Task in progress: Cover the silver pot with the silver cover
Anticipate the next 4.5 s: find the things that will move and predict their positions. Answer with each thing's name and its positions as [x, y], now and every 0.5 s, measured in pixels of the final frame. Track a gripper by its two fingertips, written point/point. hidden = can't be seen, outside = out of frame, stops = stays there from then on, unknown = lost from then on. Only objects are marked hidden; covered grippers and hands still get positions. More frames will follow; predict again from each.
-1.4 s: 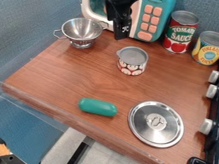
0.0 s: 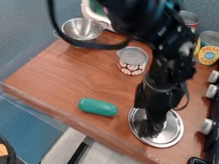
silver lid: [156, 124] [158, 120] [158, 117] [144, 105] [132, 73] [107, 34] [90, 26] [81, 28] stops
black robot gripper: [154, 132]/[140, 109] [162, 131]/[150, 113] [165, 127]/[156, 115] [150, 112]/[144, 105] [135, 78]/[129, 72] [107, 36]/[103, 31] [90, 27]/[87, 23] [82, 29]/[78, 25] [83, 30]/[76, 25] [85, 34]/[74, 23]

